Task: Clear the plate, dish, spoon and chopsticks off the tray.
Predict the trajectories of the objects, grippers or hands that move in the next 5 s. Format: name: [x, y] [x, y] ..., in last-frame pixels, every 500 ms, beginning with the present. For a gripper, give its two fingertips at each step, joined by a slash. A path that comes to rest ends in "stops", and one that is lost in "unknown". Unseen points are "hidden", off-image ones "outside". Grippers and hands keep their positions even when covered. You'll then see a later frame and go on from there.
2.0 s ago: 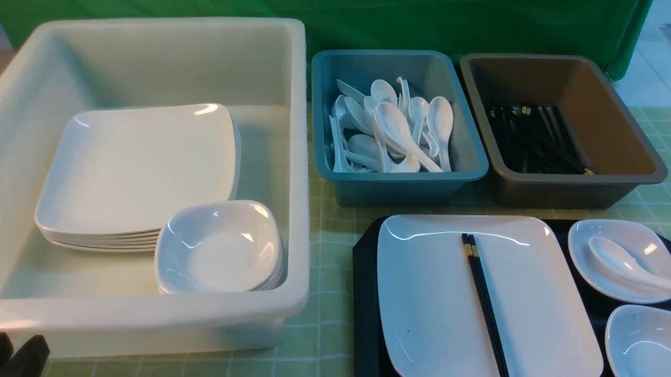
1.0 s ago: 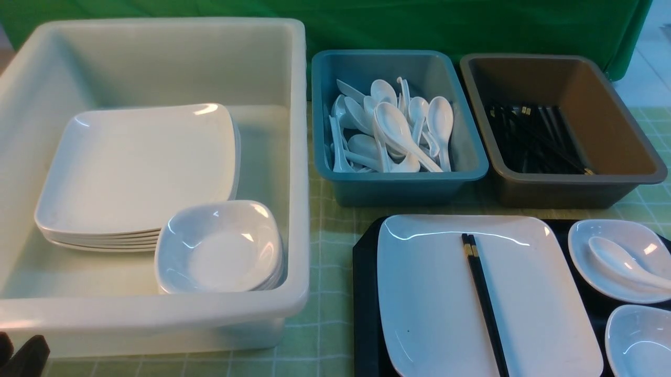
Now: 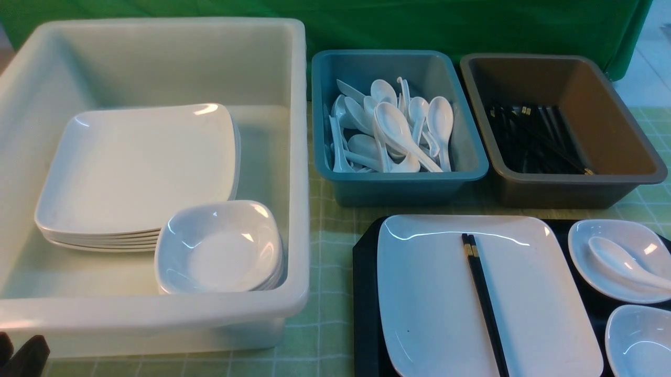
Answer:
black chopsticks: [486, 306] [486, 306] [486, 306] [486, 306] [486, 306] [486, 306] [486, 306] [486, 306] [485, 310] [529, 200] [572, 89]
robot's right gripper: outside outside outside outside outside [619, 349]/[639, 347] [474, 297]/[511, 286] [460, 313]/[500, 301] [482, 316]/[490, 314] [521, 270]/[529, 267] [597, 22]/[606, 22]

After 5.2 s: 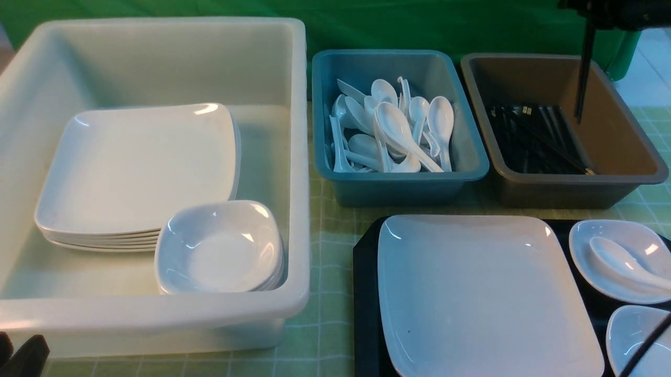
black chopsticks: [586, 52] [534, 113] [542, 139] stops
white soup spoon: [628, 265] [628, 265] [628, 265] [628, 265] [628, 265] [616, 226] [592, 152] [569, 78] [437, 54] [369, 104] [355, 137]
robot's right gripper: [580, 9]/[589, 10] [527, 92]/[539, 92] [564, 86]/[580, 84] [663, 186]/[665, 185] outside outside outside [652, 174]/[661, 171] [431, 97]/[438, 92] [407, 140]/[426, 128] [518, 46]/[519, 45]

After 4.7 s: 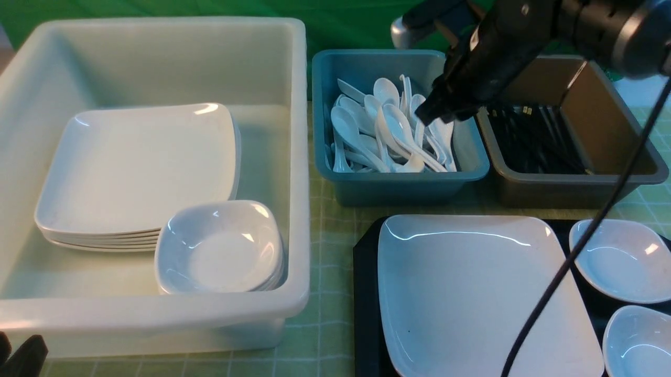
robot's left gripper: [7, 342]/[37, 343] [7, 342]/[36, 343] [7, 342]/[36, 343] [12, 340]/[40, 339] [14, 314]/[6, 299] [28, 247]/[28, 247] [242, 304]/[242, 304] outside [384, 375]/outside [393, 373]/[432, 371] [398, 360]/[434, 351]
robot's right gripper: [439, 115]/[451, 108] [610, 19]/[611, 19] outside outside outside outside outside outside outside outside outside

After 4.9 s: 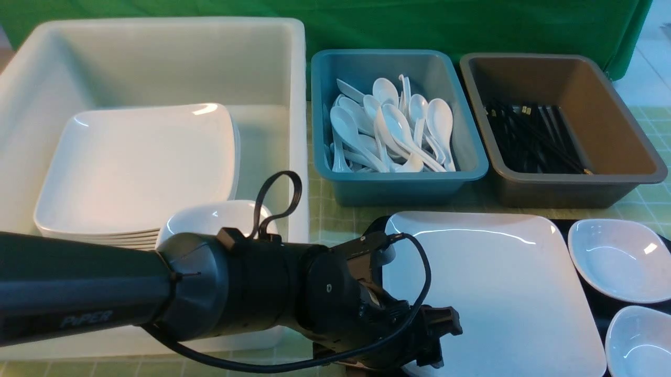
white square plate: [490, 298] [495, 296] [498, 293] [501, 290] [490, 300] [484, 302] [501, 274] [511, 236] [272, 82] [112, 40] [97, 105]
small white dish: [624, 261] [627, 262] [629, 259] [630, 258] [629, 261] [627, 261] [624, 254] [622, 247] stops
large white tub: [145, 183] [145, 183] [145, 183] [145, 183] [137, 185] [130, 187] stops
robot's left gripper: [397, 363]/[433, 355] [405, 347]/[424, 338] [408, 334]/[424, 323] [412, 332]/[416, 330] [402, 334]/[405, 332] [397, 342]/[400, 341] [433, 323]/[436, 322] [409, 253]/[412, 252] [150, 71]/[153, 68] outside outside

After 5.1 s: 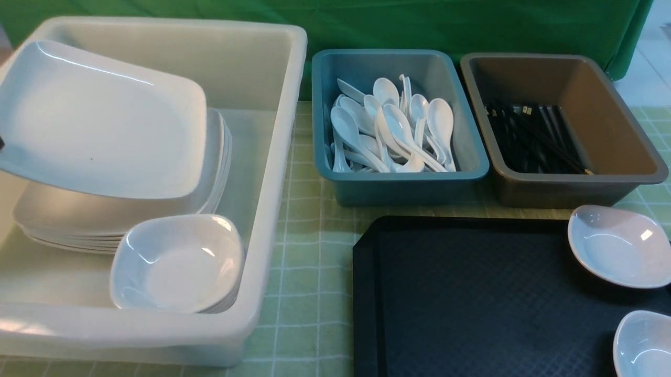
white square plate: [99, 123] [123, 142] [128, 159] [121, 168] stops
small white dish: [661, 355] [661, 355] [661, 355] [661, 355] [661, 355] [661, 355] [661, 355] hidden hidden [414, 163] [159, 213]
robot's left gripper: outside [26, 165]/[28, 164] [13, 185]/[25, 175] outside/[7, 140] [62, 131]/[63, 130] [215, 200]/[215, 200] [230, 210]/[232, 210] [230, 207]/[234, 207] [199, 190]/[204, 189] [49, 144]/[53, 141] [17, 139]/[22, 135]
robot's right gripper: outside outside outside outside outside [636, 349]/[646, 345] outside outside [616, 352]/[620, 350] [391, 141]/[393, 139] [185, 248]/[184, 244]

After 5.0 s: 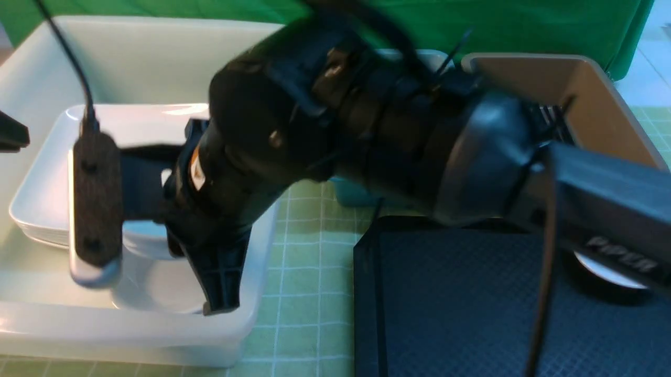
small white dish: [159, 213] [159, 223] [172, 260] [172, 260] [172, 260] [172, 260] [172, 260] [172, 260] [172, 260] hidden hidden
small white dish: [622, 247] hidden hidden [622, 247] [623, 247] [631, 249] [635, 252] [551, 258] [266, 205] [147, 254] [168, 252]
robot's right gripper: [185, 248]/[184, 244] [185, 263]/[182, 242] [163, 291]/[159, 245] [381, 69]/[382, 68] [587, 220]/[608, 209] [562, 265]/[590, 243] [598, 276]/[605, 271] [573, 265]/[575, 263] [298, 163]/[299, 159] [184, 281]/[183, 277] [201, 286]/[193, 266]

